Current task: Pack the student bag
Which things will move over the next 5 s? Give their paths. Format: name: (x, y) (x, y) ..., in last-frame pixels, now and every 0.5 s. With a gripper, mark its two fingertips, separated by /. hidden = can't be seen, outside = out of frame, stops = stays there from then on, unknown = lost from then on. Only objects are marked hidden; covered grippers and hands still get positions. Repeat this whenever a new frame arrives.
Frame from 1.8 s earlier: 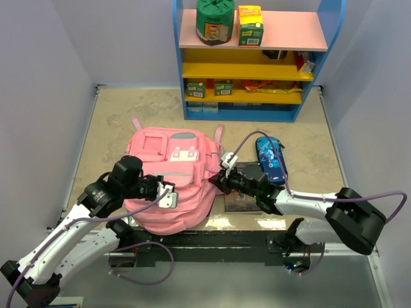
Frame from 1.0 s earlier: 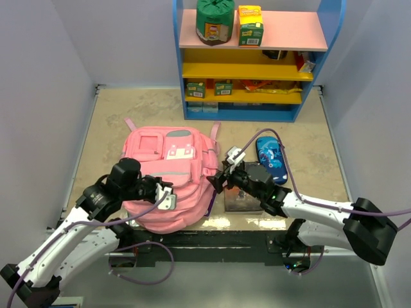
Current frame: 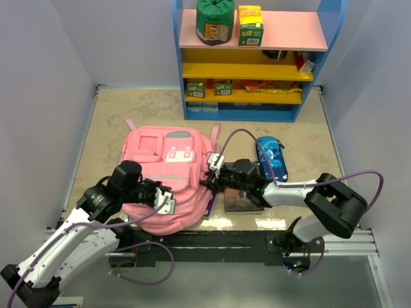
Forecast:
pink backpack: (168, 178) (173, 175) (178, 171) (176, 172) (175, 173) (174, 174) (174, 173) (173, 173) (172, 174) (173, 174) (178, 170)
robot's left gripper: (171, 189)/(171, 190) (172, 188)/(172, 188) (176, 181)/(176, 181) (174, 176)/(175, 176) (172, 177)/(172, 178) (172, 180)/(172, 180) (173, 180)/(173, 181) (173, 178)/(173, 179) (173, 176)/(173, 177) (173, 175)/(173, 175) (178, 173)/(178, 174)
robot's right gripper: (200, 183)/(203, 175) (203, 178)/(203, 177) (207, 181)/(207, 181) (203, 190)/(207, 182) (205, 180)/(210, 173) (206, 176)/(216, 165) (202, 177)/(208, 169) (201, 176)/(205, 171) (199, 172)/(199, 172) (201, 175)/(201, 175) (199, 188)/(200, 188)

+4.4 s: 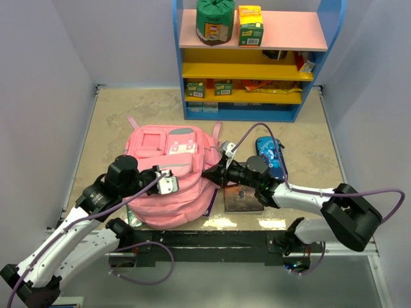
pink backpack: (171, 175) (178, 171) (180, 166) (172, 166) (165, 165) (161, 165) (158, 165) stops
blue pencil case: (272, 160) (272, 160) (272, 160) (272, 160) (272, 160) (272, 160) (272, 160) (272, 160) (272, 160) (268, 160) (261, 161)
dark book A Tale of Two Cities: (243, 187) (243, 187) (243, 187) (243, 187) (243, 187) (243, 187) (243, 187) (243, 187) (243, 187) (241, 189) (234, 190)
robot's left gripper: (173, 175)/(173, 176) (177, 174)/(177, 174) (178, 170)/(179, 170) (178, 161)/(179, 161) (173, 162)/(174, 162) (179, 156)/(179, 156) (179, 154)/(179, 154) (176, 153)/(176, 153) (174, 155)/(175, 155) stops
robot's right gripper: (201, 174)/(201, 174) (202, 186)/(202, 186) (184, 193)/(184, 193) (185, 182)/(186, 182) (186, 170)/(186, 169) (183, 180)/(183, 180) (164, 201)/(165, 199) (190, 154)/(212, 147) (271, 147)/(289, 159) (271, 151)/(287, 164) (258, 158)/(271, 169)

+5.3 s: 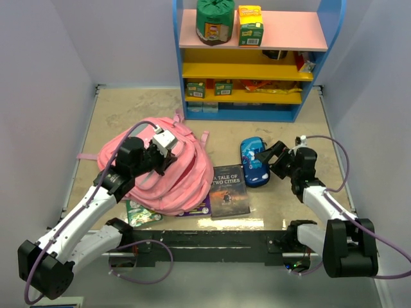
pink backpack: (157, 166) (158, 166) (158, 166) (158, 166) (158, 166) (159, 166) (158, 166) (159, 165) (161, 165) (163, 166) (165, 169)
blue pencil case: (255, 162) (250, 162) (244, 163) (238, 161) (238, 161) (228, 147) (214, 166) (197, 170) (180, 164) (176, 163) (177, 168)
dark book A Tale of Two Cities: (227, 191) (224, 192) (217, 195) stops
purple book: (193, 192) (190, 193) (183, 196) stops
robot's right gripper: (254, 155)/(266, 165) (252, 155)/(262, 163) (245, 157)/(255, 163) (237, 161)/(249, 165) (236, 169)/(244, 171) (234, 148)/(237, 149) (216, 177)/(218, 177) (204, 188)/(205, 188) (174, 166)/(181, 166) (177, 161)/(190, 157) (195, 171)/(196, 170)

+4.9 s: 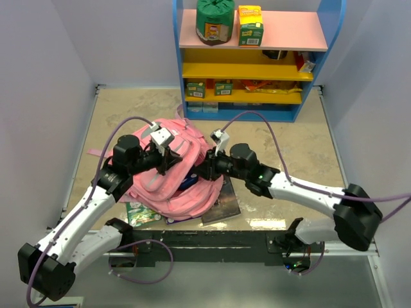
pink backpack: (165, 169) (165, 169) (164, 169) (163, 164) (161, 156) (161, 155) (161, 155) stops
robot's left gripper: (182, 157)/(182, 158) (183, 157)/(183, 158) (182, 157)/(183, 157) (183, 150)/(183, 150) (182, 143)/(182, 143) (179, 142)/(184, 146) (174, 156)/(181, 165) (177, 177)/(178, 182) (176, 182)/(177, 188) (180, 175)/(180, 182) (179, 177)/(179, 177)
robot's right gripper: (192, 170)/(194, 170) (198, 180)/(198, 180) (187, 172)/(189, 171) (188, 184)/(206, 173) (168, 196)/(183, 185) (172, 192)/(176, 190) (178, 189)/(178, 188) (185, 182)/(185, 182) (187, 176)/(187, 176) (186, 174)/(186, 174) (191, 169)/(191, 169)

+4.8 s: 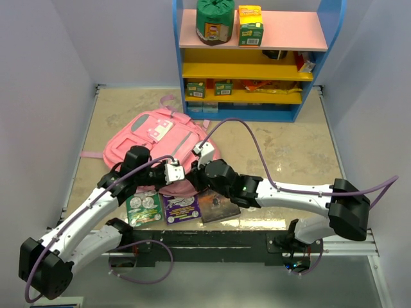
pink backpack: (162, 153) (164, 154) (168, 163) (171, 165) (184, 169) (181, 175) (177, 176) (175, 172) (174, 170) stops
robot's left gripper: (179, 178)/(179, 178) (176, 178)/(176, 178) (174, 185)/(174, 186) (174, 186)/(174, 186) (167, 188)/(165, 195) (190, 165)/(188, 191) (194, 174)/(193, 192) (191, 181)/(191, 181) (185, 169)/(185, 169) (180, 165)/(180, 165) (180, 165)/(180, 165)
robot's right gripper: (187, 174)/(188, 174) (208, 150)/(209, 150) (210, 139)/(210, 139) (211, 134)/(211, 134) (228, 152)/(228, 152) (214, 175)/(214, 175) (209, 177)/(210, 177) (204, 181)/(218, 174) (221, 167)/(242, 163) (217, 171)/(229, 167) (216, 171)/(225, 168)

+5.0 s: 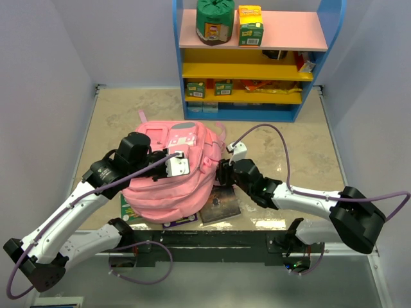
pink backpack: (171, 171) (171, 170) (171, 170) (175, 169) (176, 167) (181, 164) (187, 161) (191, 157) (195, 156) (198, 156) (201, 158)
robot's left gripper: (180, 165)/(180, 165) (180, 162)/(180, 162) (180, 161)/(180, 162) (181, 161)/(181, 161) (182, 162)/(182, 162) (182, 159)/(182, 160) (179, 153)/(179, 153) (174, 152)/(174, 152) (172, 158)/(173, 183) (170, 153)/(167, 177) (172, 159)/(165, 181)
robot's right gripper: (216, 171)/(225, 168) (216, 173)/(219, 172) (216, 172)/(221, 169) (219, 170)/(219, 170) (212, 189)/(212, 189) (203, 199)/(203, 199) (190, 200)/(190, 200) (203, 173)/(203, 173) (207, 178)/(208, 178) (214, 180)/(214, 180) (220, 184)/(220, 183)

